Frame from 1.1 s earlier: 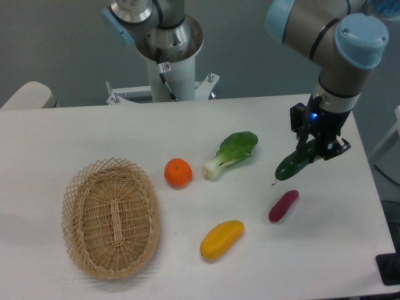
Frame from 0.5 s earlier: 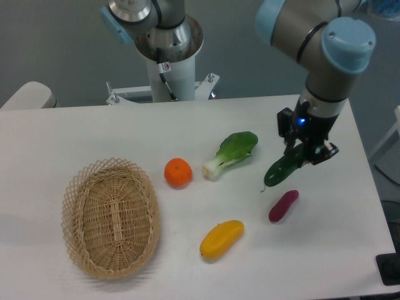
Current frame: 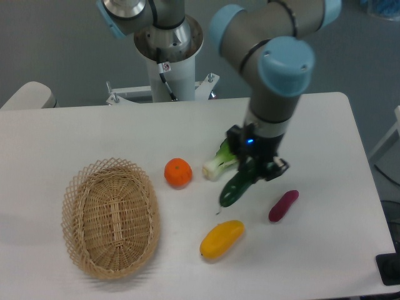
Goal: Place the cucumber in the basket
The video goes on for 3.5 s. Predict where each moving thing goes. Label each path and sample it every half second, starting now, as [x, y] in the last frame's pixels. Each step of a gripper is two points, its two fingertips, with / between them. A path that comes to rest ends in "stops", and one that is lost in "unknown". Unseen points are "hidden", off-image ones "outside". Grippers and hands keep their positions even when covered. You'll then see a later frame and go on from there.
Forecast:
dark green cucumber: [243, 180] [166, 194] [118, 198] [102, 201] [99, 207] [101, 213] stops
gripper: [255, 178]/[247, 172] [177, 188]/[169, 183] [123, 193]/[114, 190] [108, 196]/[100, 194] [101, 204]/[93, 202] [113, 211]/[78, 202] [164, 215]/[128, 202] [278, 190]/[245, 169]

